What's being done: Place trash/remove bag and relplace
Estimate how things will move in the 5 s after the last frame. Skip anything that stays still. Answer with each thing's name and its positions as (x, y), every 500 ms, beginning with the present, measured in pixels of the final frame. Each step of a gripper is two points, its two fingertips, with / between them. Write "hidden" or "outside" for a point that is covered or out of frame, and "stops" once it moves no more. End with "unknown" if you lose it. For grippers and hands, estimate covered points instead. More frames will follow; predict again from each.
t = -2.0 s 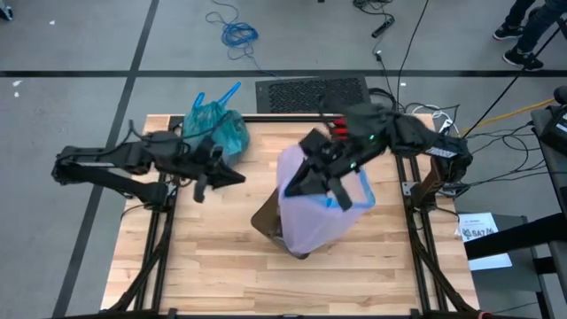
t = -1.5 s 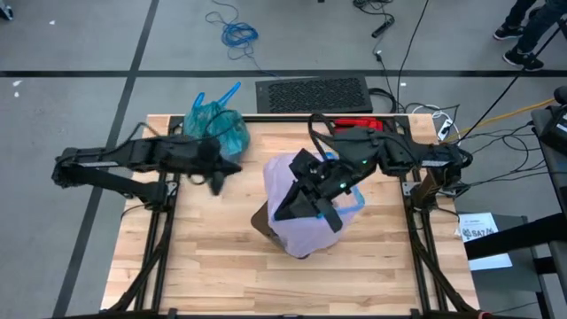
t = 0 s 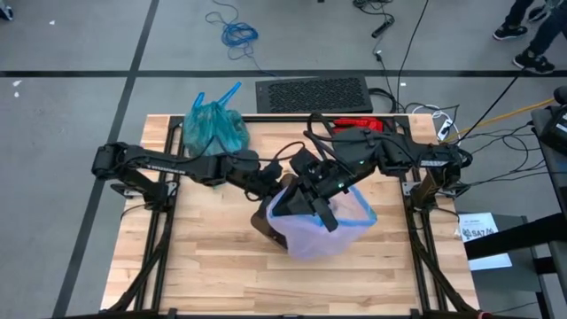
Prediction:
lilac trash bag with blue rim: (320, 219) (318, 218) (316, 217) (314, 216) (314, 215) (314, 214) (313, 214) (312, 213) (311, 213) (307, 211) (300, 213)
robot's left gripper: (297, 205)/(297, 205) (296, 194)/(296, 196) (295, 178)/(293, 186) (276, 158)/(275, 166) (260, 164)/(256, 168) (272, 187)/(267, 189) (273, 190)/(273, 191) (267, 181)/(267, 181) (263, 182)/(263, 182) (256, 179)/(256, 179) (251, 177)/(251, 177)
robot's right gripper: (273, 212)/(273, 212) (274, 212)/(274, 212) (272, 210)/(272, 210) (272, 203)/(272, 203) (267, 200)/(267, 200) (265, 199)/(265, 199) (265, 198)/(265, 198) (266, 201)/(266, 195) (273, 198)/(272, 191) (288, 198)/(288, 197) (281, 220)/(281, 220)

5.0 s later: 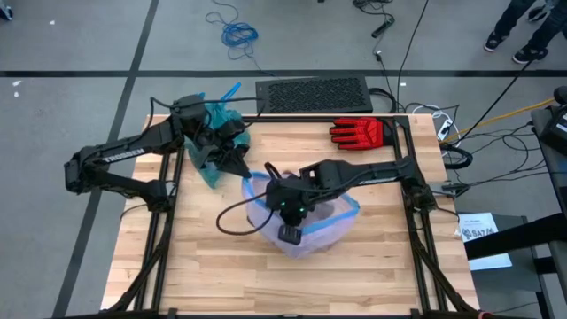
lilac trash bag with blue rim: (300, 213) (297, 215) (299, 215) (300, 213) (297, 213) (297, 213) (296, 212) (294, 212) (291, 207) stops
robot's left gripper: (251, 177)/(251, 177) (237, 188)/(237, 188) (239, 194)/(239, 194) (245, 185)/(245, 185) (238, 186)/(238, 186) (238, 187)/(238, 187) (239, 183)/(239, 183) (239, 182)/(239, 182) stops
robot's right gripper: (281, 220)/(281, 220) (286, 212)/(286, 212) (285, 211)/(285, 211) (281, 208)/(281, 208) (284, 210)/(284, 210) (281, 176)/(281, 176) (284, 199)/(284, 199) (282, 214)/(282, 214) (281, 209)/(281, 209) (282, 203)/(282, 203) (286, 207)/(286, 207)

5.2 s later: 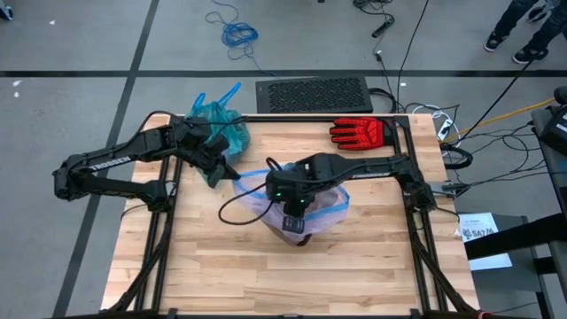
robot's left gripper: (239, 178)/(239, 178) (240, 178)/(240, 178) (240, 178)/(240, 178) (244, 169)/(244, 169) (243, 175)/(243, 175) (243, 189)/(244, 190) (244, 184)/(246, 191) (245, 173)/(245, 182) (273, 185)/(272, 187) (280, 190)/(280, 190) (282, 181)/(282, 181)
robot's right gripper: (287, 212)/(288, 208) (302, 175)/(306, 166) (311, 174)/(314, 168) (309, 162)/(309, 162) (307, 175)/(307, 175) (307, 176)/(309, 174) (305, 178)/(312, 168) (309, 176)/(316, 167) (307, 208)/(309, 199) (309, 218)/(312, 208) (301, 229)/(301, 229)

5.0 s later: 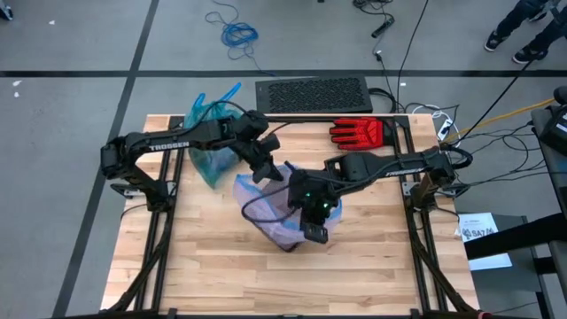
lilac trash bag with blue rim: (287, 206) (284, 204) (281, 201) (280, 200) (280, 199) (282, 195) (282, 194) (284, 192) (287, 189) (288, 187) (290, 185)
brown trash bin: (285, 210) (281, 207) (277, 205) (276, 204) (276, 203) (276, 200) (276, 199) (279, 198) (282, 196) (284, 195) (285, 193)
robot's left gripper: (282, 181)/(282, 181) (284, 171)/(284, 171) (288, 165)/(288, 165) (266, 142)/(266, 142) (235, 133)/(235, 133) (231, 149)/(231, 149) (241, 153)/(241, 153) (245, 158)/(244, 164) (233, 170)/(230, 178) (250, 163)/(245, 172) (273, 179)/(272, 180)
robot's right gripper: (301, 229)/(301, 229) (289, 238)/(289, 238) (284, 230)/(285, 222) (283, 182)/(286, 173) (284, 160)/(284, 159) (284, 158)/(284, 158) (288, 154)/(289, 152) (284, 165)/(288, 158) (286, 158)/(286, 157) stops

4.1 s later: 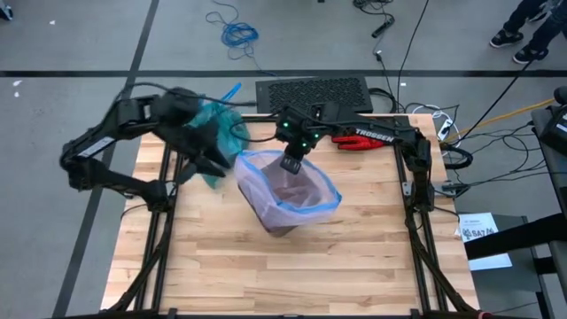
brown trash bin: (283, 196) (284, 194) (286, 193) (287, 191) (287, 190) (288, 188) (287, 187) stops
robot's left gripper: (228, 169)/(225, 177) (258, 167)/(254, 176) (276, 178)/(275, 178) (278, 187)/(278, 187) (269, 207)/(269, 207) (268, 218)/(268, 218) (264, 215)/(264, 215) (261, 214)/(261, 214) (264, 184)/(264, 184) (254, 211)/(254, 211) (260, 213)/(260, 213)
robot's right gripper: (287, 157)/(287, 156) (288, 155)/(288, 155) (289, 154)/(289, 153) (291, 152)/(291, 151) (293, 150)/(293, 150) (293, 148)/(294, 148) (294, 147)/(294, 147) stops

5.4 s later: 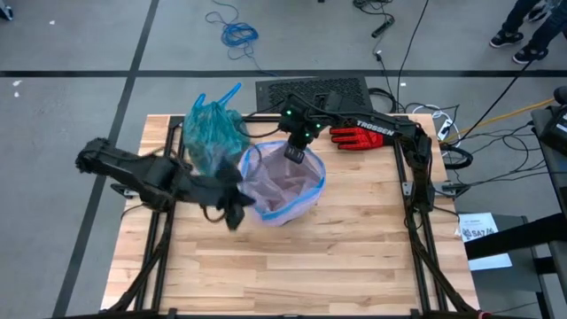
robot's left gripper: (256, 203)/(256, 203) (246, 158)/(246, 158) (248, 170)/(248, 170) (250, 173)/(251, 173) (255, 181)/(255, 181) (254, 180)/(254, 180) (245, 177)/(245, 177) (250, 195)/(250, 195) (241, 179)/(241, 179) (262, 171)/(262, 171) (267, 177)/(267, 177)
robot's right gripper: (290, 146)/(290, 145) (289, 145)/(289, 145) (289, 145)/(289, 145) (288, 145)/(289, 144) (287, 144)/(288, 143) (286, 143)/(286, 142) (285, 143)/(285, 142) (284, 142)/(285, 142) (284, 142)/(285, 142) (281, 139)/(281, 139) (280, 141)/(282, 137)

